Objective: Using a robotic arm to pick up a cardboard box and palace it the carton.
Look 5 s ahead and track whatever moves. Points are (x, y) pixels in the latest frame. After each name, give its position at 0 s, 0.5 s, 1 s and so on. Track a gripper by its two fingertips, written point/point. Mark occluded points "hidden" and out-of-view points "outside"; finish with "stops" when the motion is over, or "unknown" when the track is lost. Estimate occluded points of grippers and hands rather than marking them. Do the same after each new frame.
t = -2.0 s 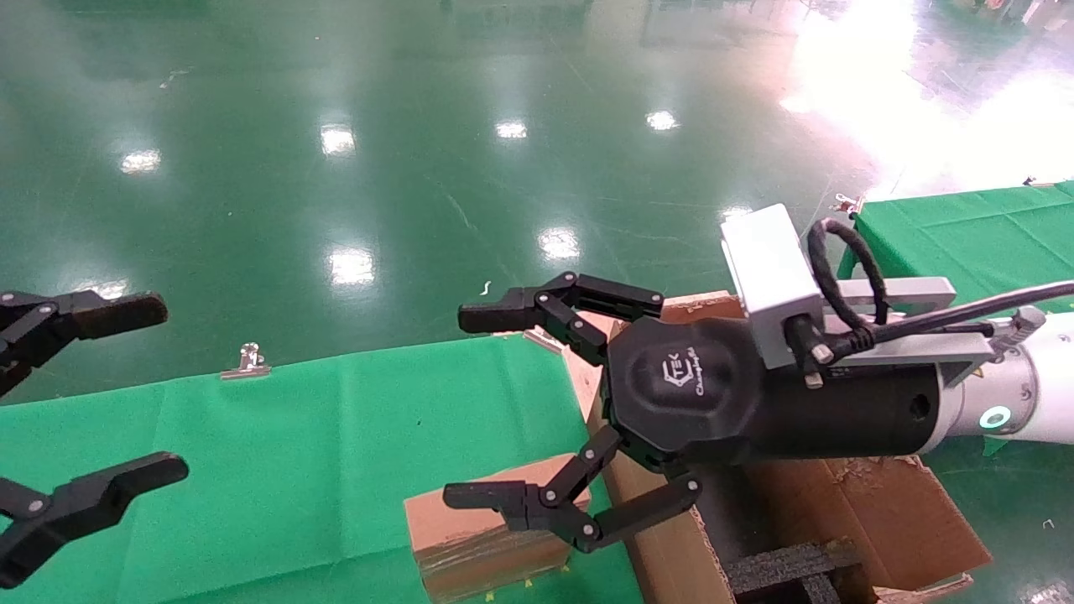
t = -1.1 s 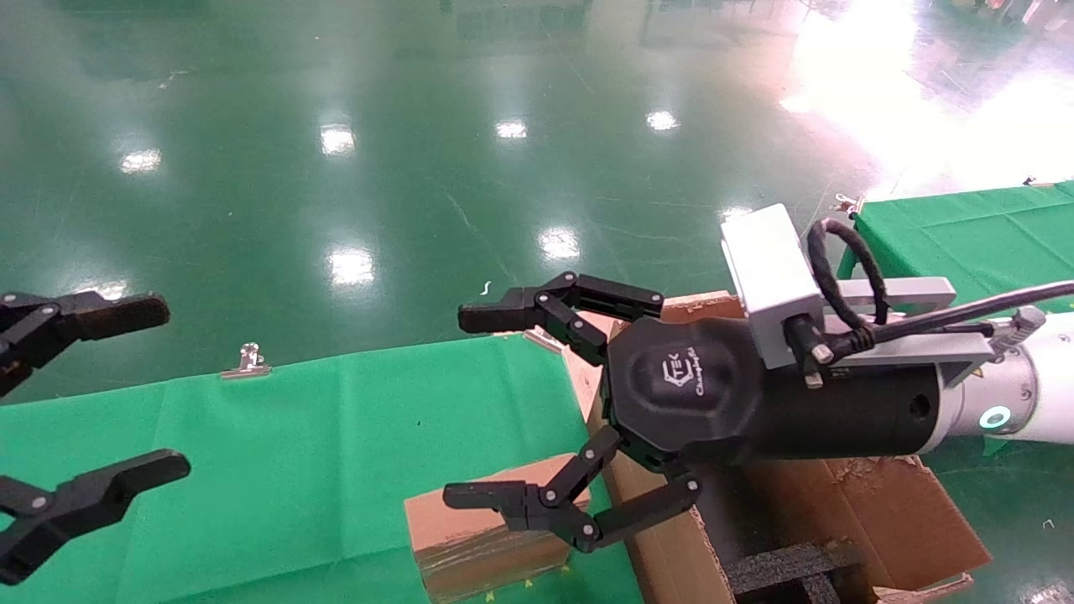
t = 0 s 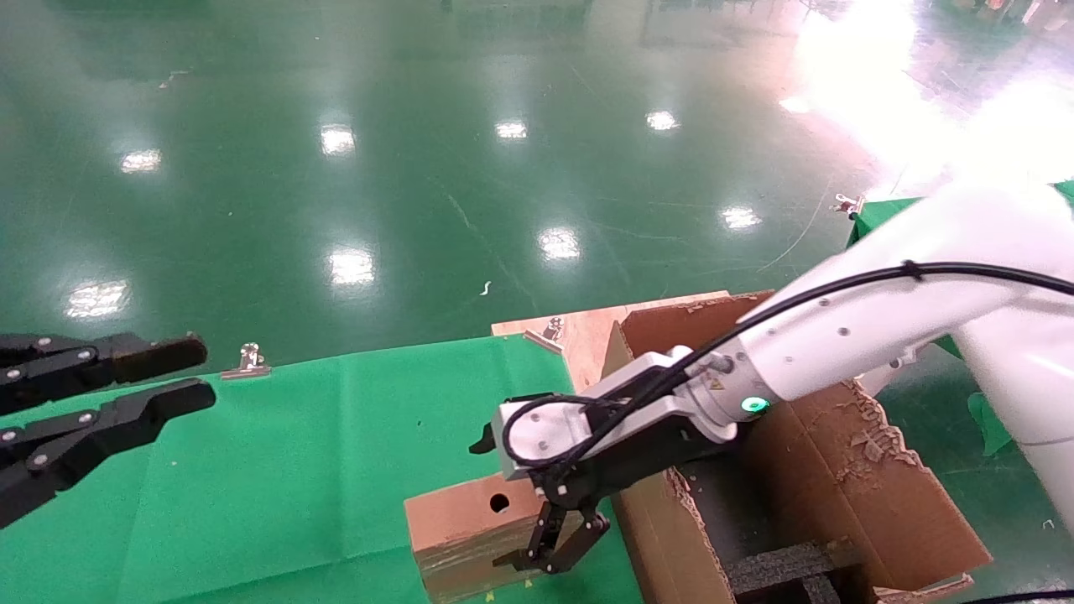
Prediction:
small cardboard box: (498, 527) (498, 527) (498, 527) (498, 527) (496, 509) (522, 430) (555, 336) (703, 311) (803, 333) (822, 356) (840, 380)
robot's left gripper: (74, 416)/(66, 366) (75, 395)/(73, 383) (75, 399)/(72, 379) (71, 427)/(59, 358) (52, 465)/(33, 337) (40, 481)/(20, 330) stops
robot's right gripper: (504, 556)/(481, 468) (530, 542)/(497, 466) (531, 542)/(498, 470) (522, 535)/(498, 480) (510, 511)/(500, 486) (522, 384)/(516, 368) (575, 303)/(568, 286) (731, 303)/(728, 287) (866, 361)/(864, 345) (871, 373)/(871, 359) (863, 386)/(869, 377)

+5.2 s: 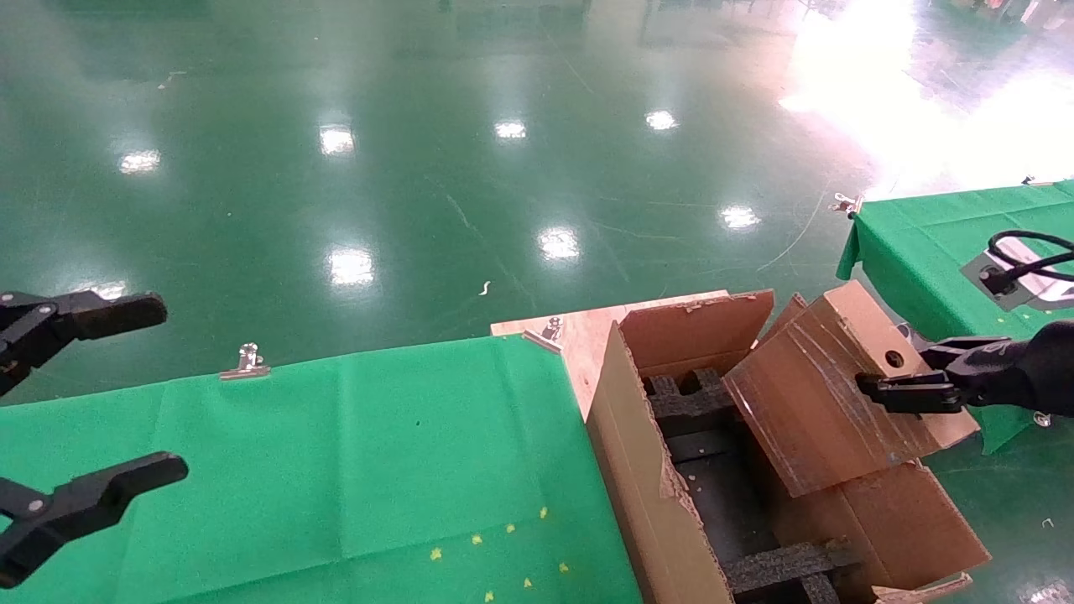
small cardboard box: (847, 389) (861, 408) (881, 448) (873, 450) (867, 436) (854, 428) (838, 438) (827, 450) (816, 462) (807, 473) (802, 480)
robot's right gripper: (862, 381)/(870, 374) (873, 398)/(881, 393) (894, 430)/(904, 425) (878, 417)/(888, 414) (873, 389)/(882, 385) (863, 388)/(872, 385) (839, 400)/(847, 397) (819, 418)/(827, 415) (811, 443)/(818, 440) (803, 462)/(810, 459) (798, 471)/(805, 467)

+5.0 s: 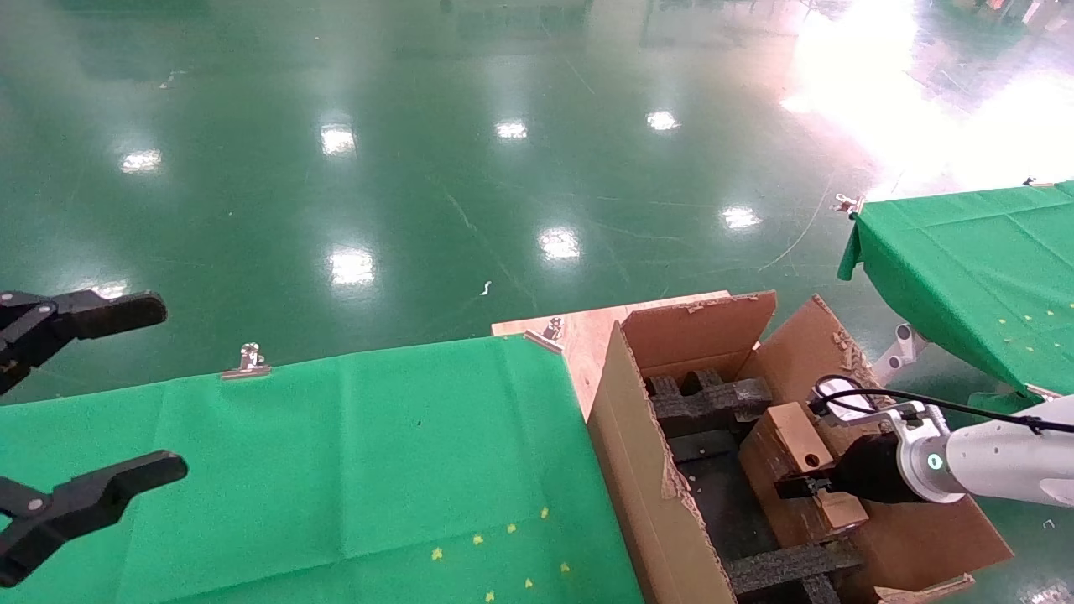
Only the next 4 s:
small cardboard box: (802, 480) (792, 489) (782, 498) stops
robot's right gripper: (798, 471)/(805, 467) (796, 466)/(810, 460) (784, 434)/(816, 419) (712, 341)/(754, 314) (652, 315)/(693, 278) (608, 329)/(645, 286) (533, 357)/(564, 300) (476, 395)/(499, 314) (448, 451)/(461, 332)

